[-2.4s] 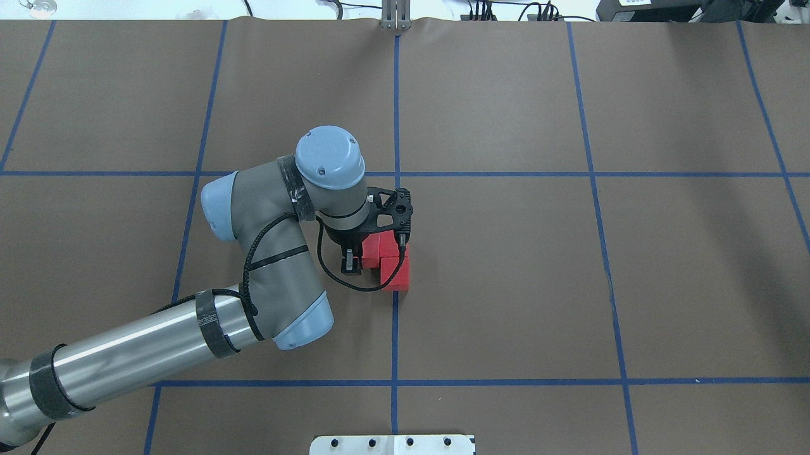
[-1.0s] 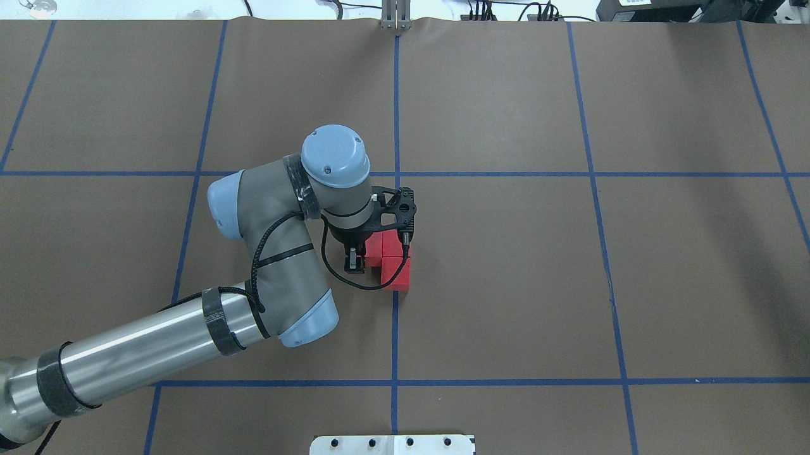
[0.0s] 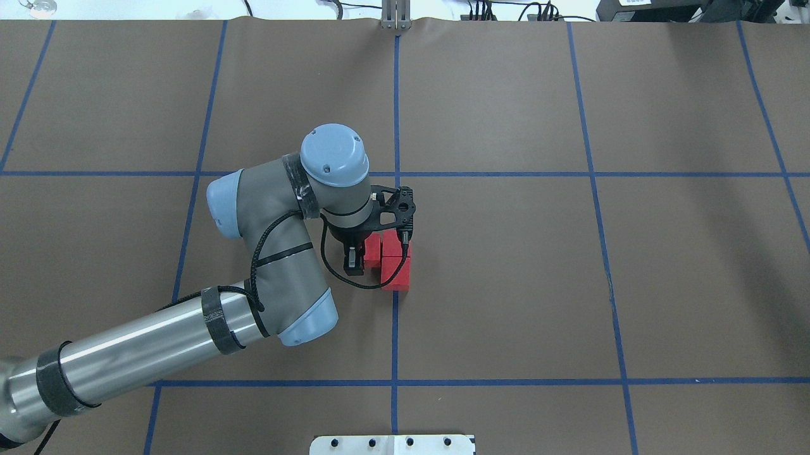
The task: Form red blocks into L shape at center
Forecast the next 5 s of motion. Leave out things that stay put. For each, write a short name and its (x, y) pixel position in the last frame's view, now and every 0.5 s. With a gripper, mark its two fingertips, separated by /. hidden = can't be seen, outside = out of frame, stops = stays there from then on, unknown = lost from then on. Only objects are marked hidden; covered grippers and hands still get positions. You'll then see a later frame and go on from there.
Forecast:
robot's left gripper: (361, 237)/(360, 267) (361, 229)/(360, 267) (361, 216)/(362, 260) (355, 189)/(357, 235) (263, 126)/(274, 170) (76, 102)/(111, 133) outside outside outside stops

